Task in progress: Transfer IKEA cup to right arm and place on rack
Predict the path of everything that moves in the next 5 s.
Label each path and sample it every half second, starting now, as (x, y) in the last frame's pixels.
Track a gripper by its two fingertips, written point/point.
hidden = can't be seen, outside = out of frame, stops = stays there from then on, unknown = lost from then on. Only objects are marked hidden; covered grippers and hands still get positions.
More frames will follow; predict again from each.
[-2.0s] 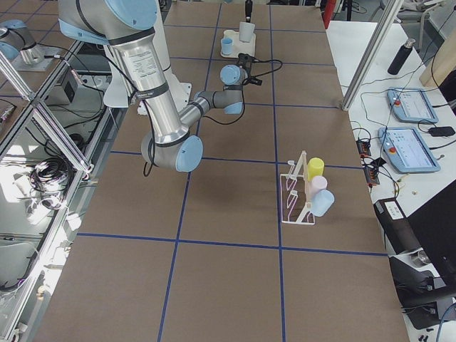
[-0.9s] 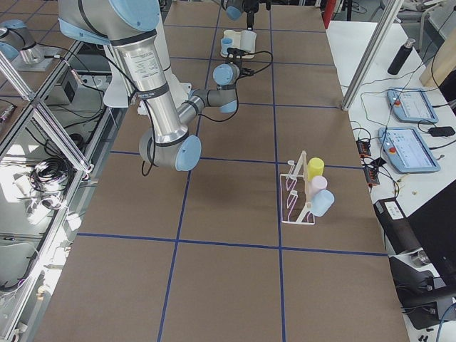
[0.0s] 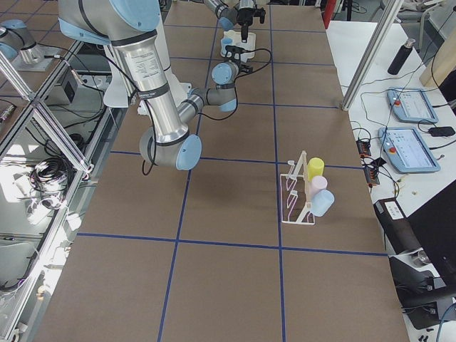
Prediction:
grey cup: (244, 51) (242, 54) (242, 56) (242, 56) (245, 58) (251, 64) (258, 70) (264, 83) (271, 100) (277, 118) (282, 129)
robot's left gripper: (244, 49)/(244, 49) (241, 53)/(241, 53) (241, 54)/(241, 54) (241, 54)/(241, 54) (242, 54)/(242, 53) (248, 50)/(248, 45) (257, 42)/(258, 40) (262, 23)/(260, 25) (265, 2)/(260, 7) outside/(260, 4) outside/(260, 4)
robot's right gripper: (232, 63)/(248, 66) (233, 63)/(248, 66) (233, 62)/(248, 65) (235, 62)/(247, 65) (235, 63)/(247, 66) (240, 67)/(251, 69) (251, 77)/(263, 78) (259, 86)/(272, 84) (270, 104)/(283, 97) (277, 126)/(289, 115) (283, 143)/(295, 131)

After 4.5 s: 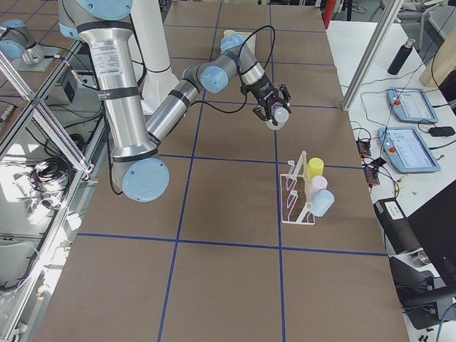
grey cup: (277, 118) (282, 129) (287, 140) (290, 150) (292, 159) (293, 166) (293, 169) (293, 172) (293, 175) (294, 177) (295, 180)
robot's right gripper: (277, 126)/(289, 115) (283, 143)/(295, 132) (288, 147)/(301, 136) (288, 154)/(300, 143) (292, 169)/(303, 157) (293, 172)/(304, 160) (293, 174)/(304, 163) (294, 177)/(304, 166) (295, 180)/(305, 169) (296, 183)/(306, 172) (297, 184)/(307, 172)

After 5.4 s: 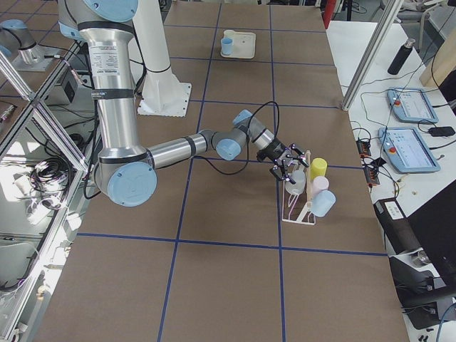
robot's left gripper: outside/(260, 4) outside/(260, 4) outside/(260, 5) (257, 12)/(254, 17) (244, 20)/(241, 25) (239, 23)/(236, 30) (236, 25)/(232, 32) (233, 26)/(230, 32) (230, 30)/(230, 32) stops
robot's right gripper: (296, 183)/(307, 168) (295, 167)/(308, 150) (282, 155)/(299, 142) (267, 133)/(285, 132) (262, 115)/(277, 122) (260, 114)/(275, 121) stops

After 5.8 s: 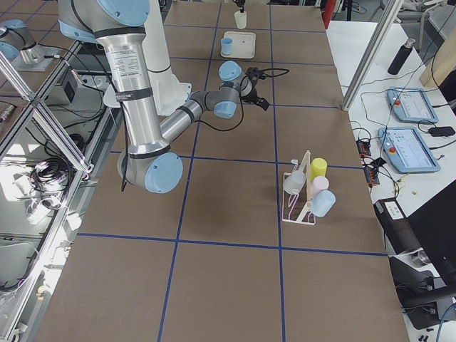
cream cup: (241, 20) (241, 25) (241, 31) (241, 37) (240, 46) (238, 56) (237, 61) (237, 64) stops
robot's left gripper: (242, 12)/(242, 12) (248, 11)/(248, 11) (246, 16)/(246, 16) (241, 32)/(241, 32) (240, 44)/(240, 44) (238, 53)/(238, 53) (238, 57)/(238, 57) (237, 60)/(237, 60) stops
robot's right gripper: (251, 103)/(266, 109) (245, 98)/(259, 104) (240, 85)/(255, 90) (233, 79)/(248, 84) (228, 75)/(244, 80) (227, 72)/(243, 76) (227, 71)/(243, 75) stops

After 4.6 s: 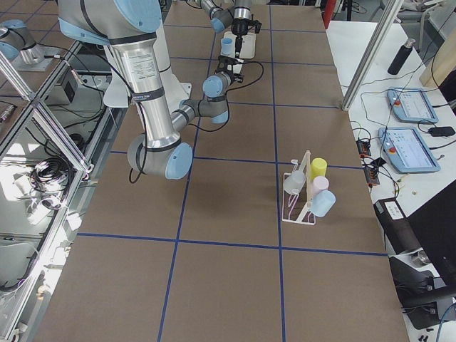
cream cup: (237, 67) (238, 68) (245, 77) (253, 86) (261, 100) (270, 116) (282, 123) (293, 130) (293, 132) (292, 140) (290, 147)
robot's left gripper: (236, 61)/(236, 61) (236, 61)/(236, 59) (242, 55)/(243, 53) (250, 48)/(251, 49) (254, 28)/(252, 32) (258, 14)/(254, 20) stops
robot's right gripper: (228, 71)/(240, 74) (228, 71)/(240, 74) (231, 75)/(242, 78) (245, 91)/(256, 92) (257, 113)/(269, 112) (270, 126)/(282, 120) (291, 134)/(300, 122) (298, 136)/(306, 124) (297, 137)/(305, 125) (293, 145)/(301, 134) (294, 154)/(302, 142)

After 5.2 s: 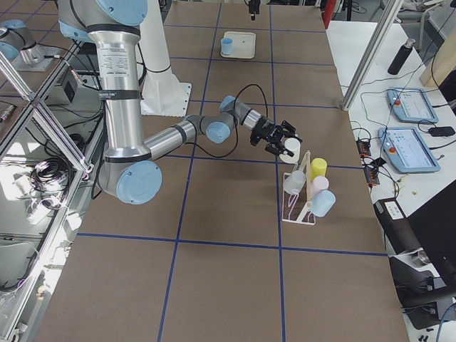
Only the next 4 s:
cream cup: (290, 150) (290, 152) (291, 154) (293, 155) (294, 156) (295, 160) (295, 163) (294, 165) (293, 167)
robot's right gripper: (294, 156)/(302, 144) (294, 158)/(302, 147) (296, 159)/(303, 147) (297, 160)/(304, 148) (299, 161)/(306, 149) (299, 166)/(306, 154) (299, 170)/(306, 159) (299, 170)/(306, 158) (298, 165)/(307, 149)

